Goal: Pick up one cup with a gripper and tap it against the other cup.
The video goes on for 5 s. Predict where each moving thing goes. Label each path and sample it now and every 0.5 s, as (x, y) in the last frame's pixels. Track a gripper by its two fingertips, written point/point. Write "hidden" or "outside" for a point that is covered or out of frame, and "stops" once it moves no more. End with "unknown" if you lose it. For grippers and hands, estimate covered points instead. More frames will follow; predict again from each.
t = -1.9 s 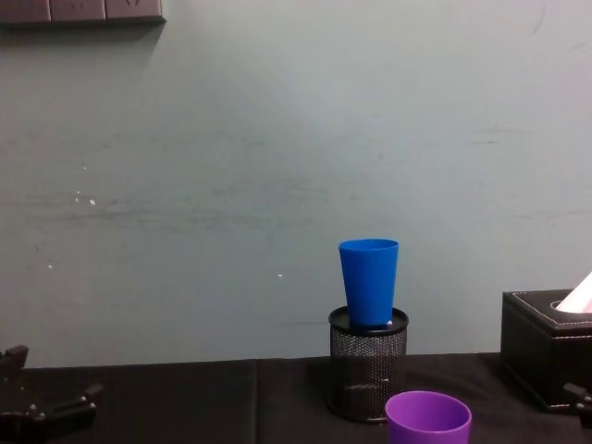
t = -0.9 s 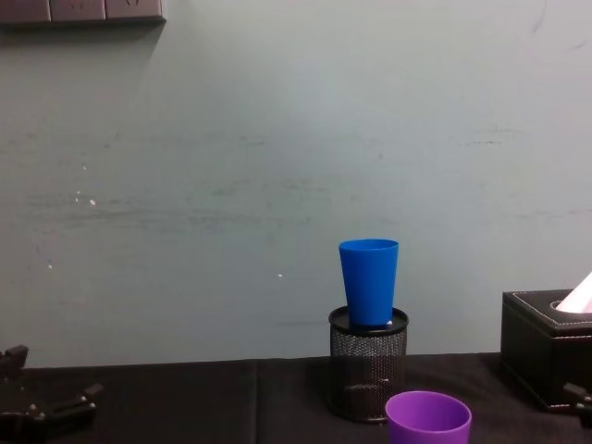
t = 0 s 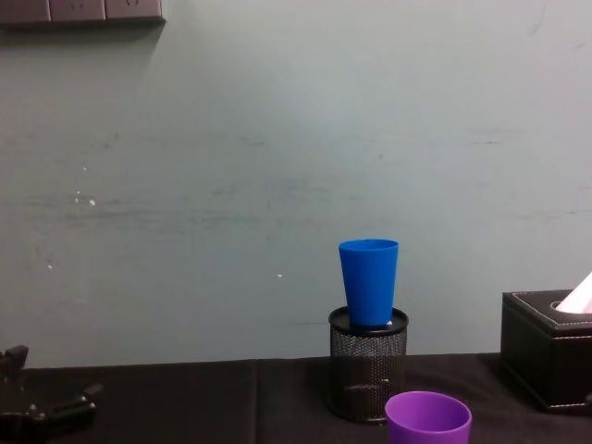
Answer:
purple plastic cup: (428, 442) (428, 442) (426, 442) (425, 432) (426, 375) (430, 344) stops
right gripper: (589, 405)/(590, 372) (433, 442)/(513, 426) (403, 440)/(477, 419) (378, 421)/(448, 399) (379, 350)/(450, 331) (384, 318)/(456, 301) stops

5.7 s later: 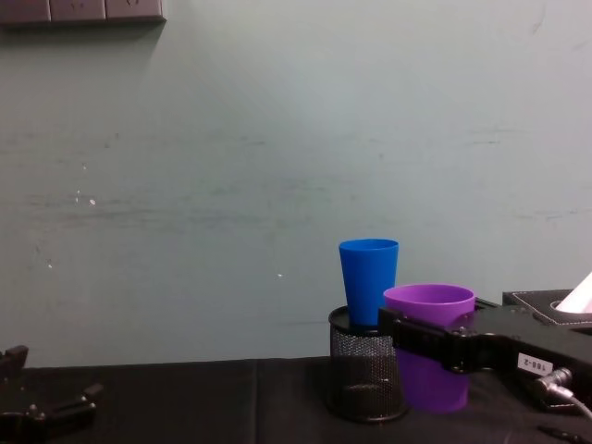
purple plastic cup: (430, 347) (430, 347) (430, 347) (421, 337) (406, 321) (390, 304) (388, 299) stops
right gripper: (384, 320)/(456, 303) (384, 320)/(456, 303) (384, 320)/(456, 303) (377, 311)/(445, 296) (365, 297)/(426, 284) (352, 282)/(407, 272) (350, 277)/(403, 268) stops

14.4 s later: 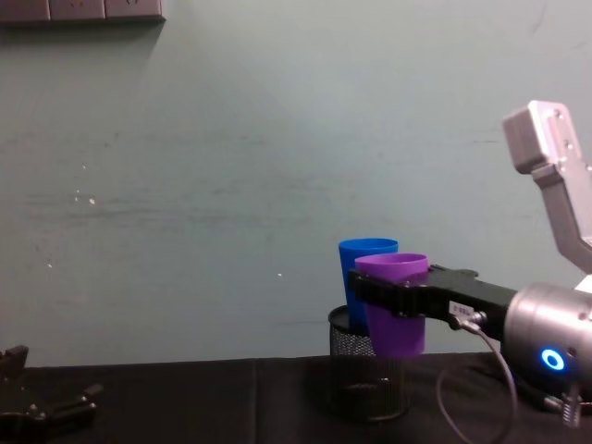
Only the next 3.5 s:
purple plastic cup: (395, 304) (418, 348) (425, 411) (424, 442) stops
right gripper: (352, 279)/(411, 269) (373, 319)/(441, 306) (378, 385)/(451, 369) (371, 421)/(452, 401) (400, 369)/(480, 351) (473, 344)/(551, 316) (508, 351)/(588, 315) (511, 351)/(590, 314)

